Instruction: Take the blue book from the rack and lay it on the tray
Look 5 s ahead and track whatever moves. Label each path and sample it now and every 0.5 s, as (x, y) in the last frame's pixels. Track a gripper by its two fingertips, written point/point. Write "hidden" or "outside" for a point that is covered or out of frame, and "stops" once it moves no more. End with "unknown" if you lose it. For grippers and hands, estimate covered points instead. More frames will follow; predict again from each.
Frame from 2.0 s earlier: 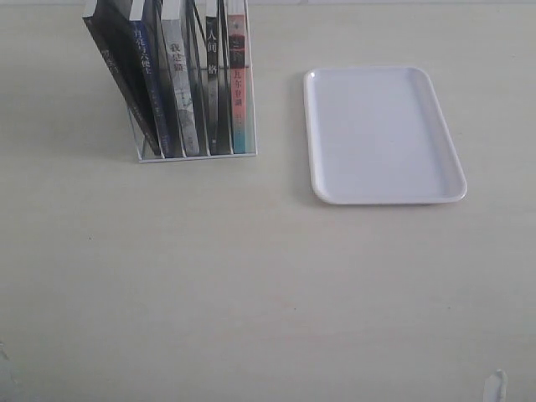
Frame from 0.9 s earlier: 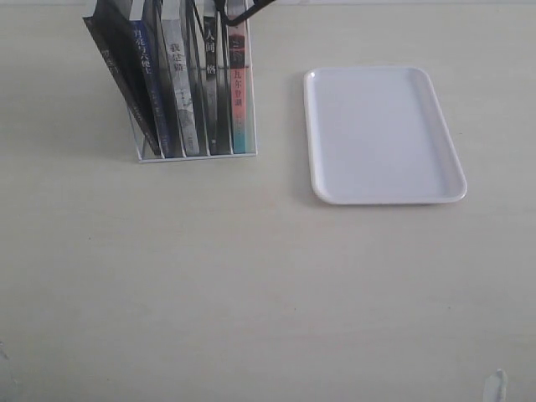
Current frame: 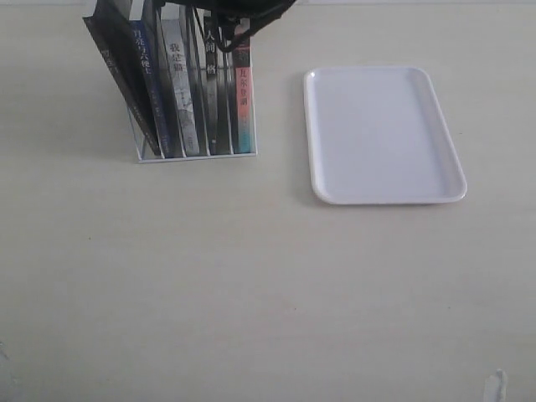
blue book: (154, 75) (154, 75) (154, 75) (152, 75) (146, 73) (142, 73) stops
pink and teal book: (241, 74) (241, 29) (243, 17) (240, 20) (234, 27) (228, 41) (224, 61) (223, 70) (226, 73) stops
thin black book: (212, 75) (213, 75) (213, 75) (211, 74) (206, 74) (202, 74) (197, 74) stops
light grey book: (183, 75) (183, 75) (183, 75) (180, 75) (173, 75) (170, 75) stops
glossy black book: (125, 67) (125, 67) (125, 67) (123, 68) (119, 69) (116, 70) stops

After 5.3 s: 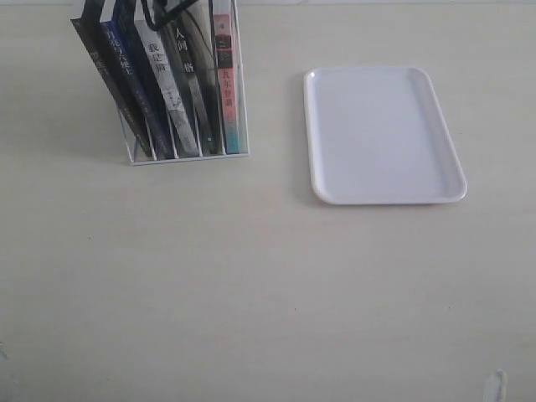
thin black book: (197, 74) (202, 74) (202, 45) (200, 19) (200, 21) (201, 37) (203, 63) (204, 74) stops

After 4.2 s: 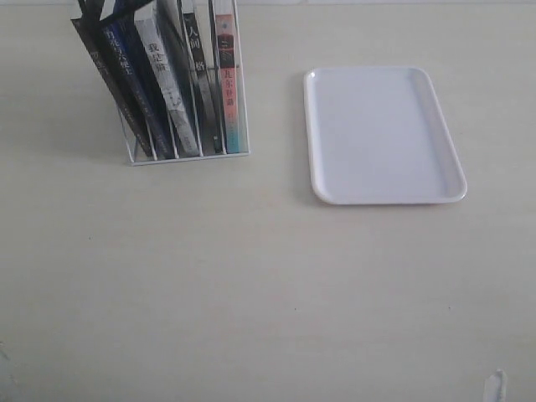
blue book: (139, 73) (141, 73) (142, 73) (145, 74) (152, 75) (155, 75) (155, 73) (156, 69) (151, 57) (138, 30) (124, 4)
light grey book: (167, 75) (171, 75) (175, 75) (178, 75) (183, 75) stops
glossy black book: (112, 70) (113, 70) (114, 70) (115, 70) (122, 71) (124, 70) (122, 69) stops
black robot gripper: outside outside outside (102, 17)/(139, 13) (117, 31)/(151, 27) (121, 37)/(154, 34) (122, 28)/(150, 25) (125, 17)/(152, 14) (127, 10)/(152, 7) outside outside

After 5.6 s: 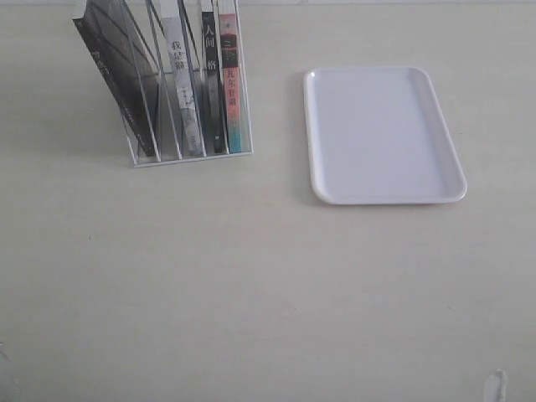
blue book: hidden hidden hidden hidden (395, 32) (383, 45) (371, 58) (369, 76) (379, 103) (385, 120) (385, 120)
black robot gripper: outside outside outside outside (405, 9)/(416, 4) (392, 33)/(403, 23) (380, 56)/(390, 42) (384, 73)/(393, 55) (415, 79)/(420, 59) (433, 82)/(436, 62) outside

